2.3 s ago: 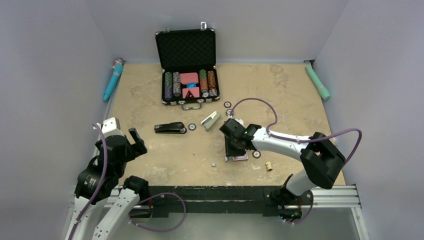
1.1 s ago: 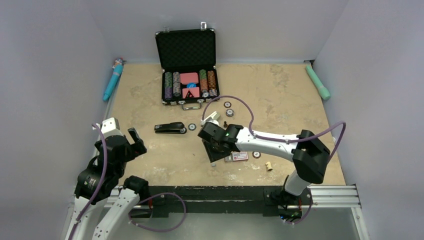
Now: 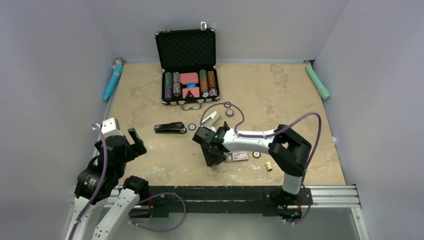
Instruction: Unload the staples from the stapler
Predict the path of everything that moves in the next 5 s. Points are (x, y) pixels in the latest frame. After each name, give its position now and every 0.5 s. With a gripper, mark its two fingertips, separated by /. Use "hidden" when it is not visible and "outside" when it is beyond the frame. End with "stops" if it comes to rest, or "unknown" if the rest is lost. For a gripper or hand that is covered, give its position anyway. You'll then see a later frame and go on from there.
robot's right gripper: (211, 165)/(217, 163) (212, 165)/(215, 163) (210, 162)/(213, 161) (209, 156)/(211, 155) (225, 154)/(228, 153) (231, 152)/(234, 152) (230, 159)/(233, 159) (231, 165)/(233, 164) (223, 163)/(226, 162) (225, 146)/(227, 145) (225, 135)/(227, 135)

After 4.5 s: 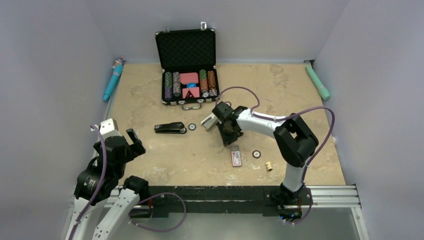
robot's right gripper: (225, 145)/(227, 144) (226, 136)/(228, 136) (235, 146)/(238, 146) (234, 146)/(237, 146) (236, 149)/(238, 149) (236, 149)/(238, 149) (234, 147)/(237, 147) (234, 148)/(237, 148) (232, 148)/(239, 148) (228, 137)/(235, 137) (228, 141)/(235, 140)

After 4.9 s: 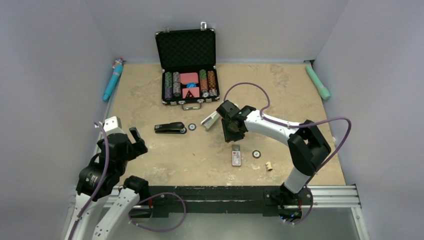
robot's left gripper: (123, 148)/(143, 140) (124, 148)/(144, 141) (124, 148)/(144, 141) (124, 148)/(144, 141) (153, 143)/(170, 142) (200, 162)/(209, 161) (228, 168)/(231, 167) (239, 171)/(239, 171) (242, 172)/(242, 172) (240, 176)/(240, 176) (239, 174)/(239, 174)
robot's right gripper: (228, 141)/(234, 140) (234, 139)/(242, 137) (236, 141)/(244, 139) (234, 144)/(240, 142) (230, 142)/(234, 140) (231, 131)/(235, 131) (231, 139)/(233, 139) (232, 139)/(234, 139) (235, 142)/(237, 142) stops

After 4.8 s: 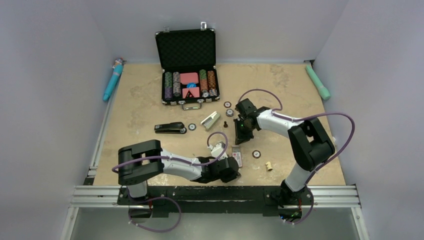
robot's left gripper: (239, 174)/(239, 174) (239, 172)/(239, 172) (237, 168)/(237, 168) (237, 167)/(237, 167) (237, 167)/(237, 167) (232, 168)/(232, 168) (225, 166)/(228, 167) (190, 148)/(210, 152) (154, 134)/(177, 138) (140, 136)/(162, 139) (130, 140)/(151, 138)
robot's right gripper: (236, 143)/(238, 143) (236, 144)/(238, 144) (236, 145)/(237, 145) (233, 149)/(234, 149) (232, 151)/(233, 151) (232, 151)/(234, 151) (225, 134)/(234, 134) (215, 116)/(233, 115) (222, 99)/(240, 96) (243, 114)/(256, 109) (236, 131)/(246, 130)

